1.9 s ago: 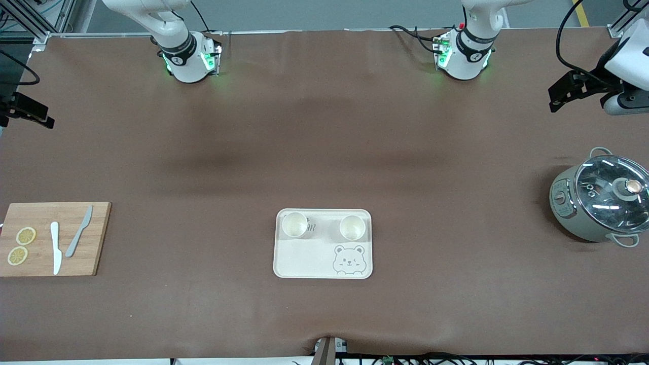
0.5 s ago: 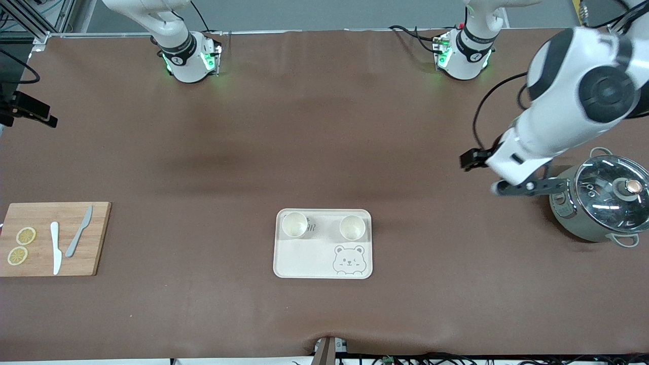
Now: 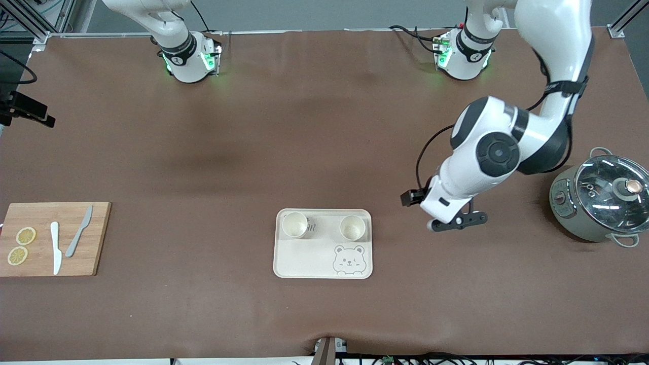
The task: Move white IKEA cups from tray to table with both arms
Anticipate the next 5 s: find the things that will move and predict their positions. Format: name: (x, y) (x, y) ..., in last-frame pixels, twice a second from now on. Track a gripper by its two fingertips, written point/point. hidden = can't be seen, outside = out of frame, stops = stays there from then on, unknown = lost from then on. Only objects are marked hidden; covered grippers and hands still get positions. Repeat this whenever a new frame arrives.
white cup: (352, 227) (352, 227) (352, 227) (352, 227) (353, 226) (353, 225) (362, 231) (401, 233) (444, 233) (458, 229) (468, 225)
robot's left gripper: (408, 203)/(439, 198) (371, 221)/(400, 214) (358, 225)/(386, 220) (355, 227)/(382, 222) (356, 225)/(368, 223) (361, 226)/(362, 226) (370, 234)/(371, 234) (400, 237)/(401, 237) (453, 233)/(454, 233) (472, 224)/(473, 223) (476, 221)/(477, 220)
robot's right gripper: (12, 122)/(52, 123) (11, 122)/(52, 123) (11, 122)/(51, 123) (11, 122)/(51, 123) (11, 122)/(51, 123) (5, 122)/(45, 124) (8, 131)/(48, 133) (34, 166)/(70, 169) (76, 189)/(107, 195) (146, 204)/(174, 214) (209, 214)/(234, 227)

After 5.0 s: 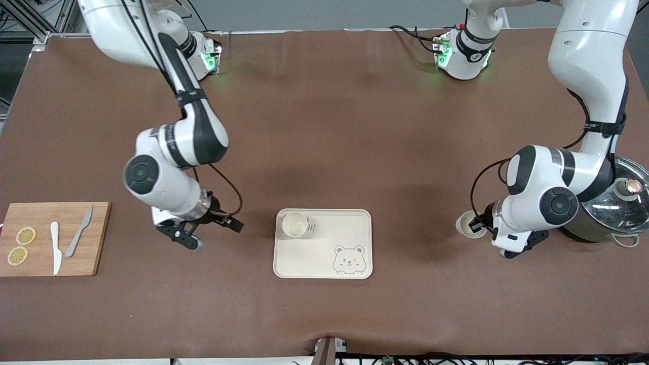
white cup: (295, 225) (295, 225) (295, 225) (294, 227) (260, 223) (221, 212) (176, 195) (151, 191) stops
robot's left gripper: (477, 221)/(478, 220) (479, 218)/(480, 217) (479, 217)/(480, 216) (478, 216)/(479, 215) (480, 216)/(481, 215) (478, 217)/(482, 214) (473, 224)/(493, 212) (485, 229)/(510, 214) (500, 228)/(528, 215) (531, 214)/(564, 203) (548, 188)/(585, 176)
robot's right gripper: (215, 215)/(239, 228) (258, 216)/(279, 230) (276, 213)/(288, 220) (286, 221)/(287, 222) (250, 215)/(250, 216) (208, 205)/(209, 205) (163, 191)/(163, 191) (137, 187)/(137, 187) (136, 185)/(142, 187) (95, 195)/(121, 201) (44, 201)/(77, 207)

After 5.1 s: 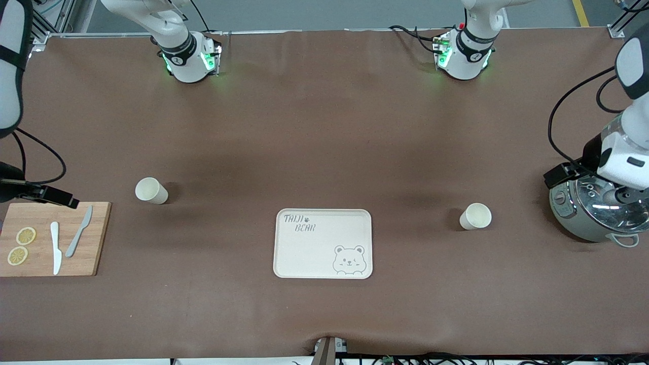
robot's left gripper: (549, 185)/(587, 173) (553, 159)/(594, 149) (563, 146)/(606, 135) (562, 136)/(606, 126) (540, 120)/(585, 114) (536, 112)/(579, 108) (541, 111)/(585, 108) (544, 113)/(587, 110) (545, 115)/(588, 112) (554, 116)/(598, 112) (554, 115)/(598, 111)
robot's right gripper: (42, 198)/(75, 204) (19, 157)/(53, 162) (3, 127)/(40, 132) (10, 129)/(50, 133) (9, 129)/(49, 132) (17, 127)/(57, 129) (8, 120)/(50, 123) (7, 120)/(49, 123) (3, 120)/(45, 123) (4, 121)/(46, 125) (28, 126)/(69, 126)

